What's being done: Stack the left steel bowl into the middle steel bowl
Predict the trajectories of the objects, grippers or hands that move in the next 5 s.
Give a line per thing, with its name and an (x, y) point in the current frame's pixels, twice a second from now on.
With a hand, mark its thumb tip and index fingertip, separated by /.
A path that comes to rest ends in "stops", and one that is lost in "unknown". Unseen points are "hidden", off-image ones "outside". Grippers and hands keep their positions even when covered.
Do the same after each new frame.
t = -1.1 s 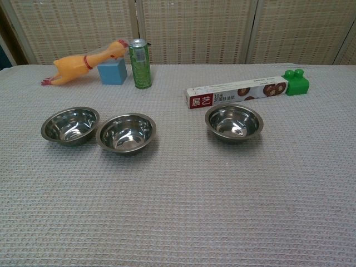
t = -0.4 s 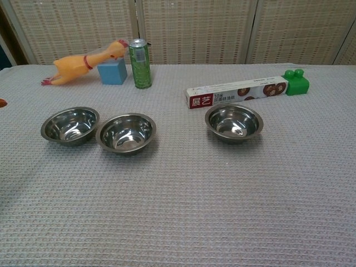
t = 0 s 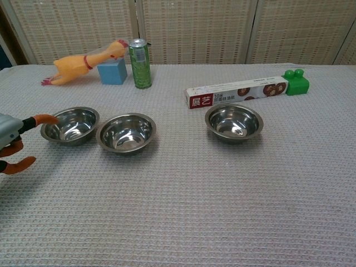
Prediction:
steel bowl: (71, 126) (71, 126) (77, 114) (109, 107) (129, 121) (128, 133) (128, 136) stops
steel bowl: (234, 123) (234, 123) (234, 123) (234, 123) (234, 123) (234, 123) (234, 123) (234, 123) (223, 116) (199, 104) (149, 109)
left robot hand: (36, 159)/(58, 121) (52, 150)/(62, 135) (60, 123)/(63, 120) (90, 117)/(93, 115) (106, 133)/(114, 117) (101, 145)/(117, 103) (57, 152)/(78, 100) outside outside outside outside
right robot hand: outside outside outside outside outside outside (334, 156)/(304, 92) (272, 147)/(256, 114) (233, 139)/(231, 130) (206, 129)/(206, 123) (156, 134)/(157, 128)

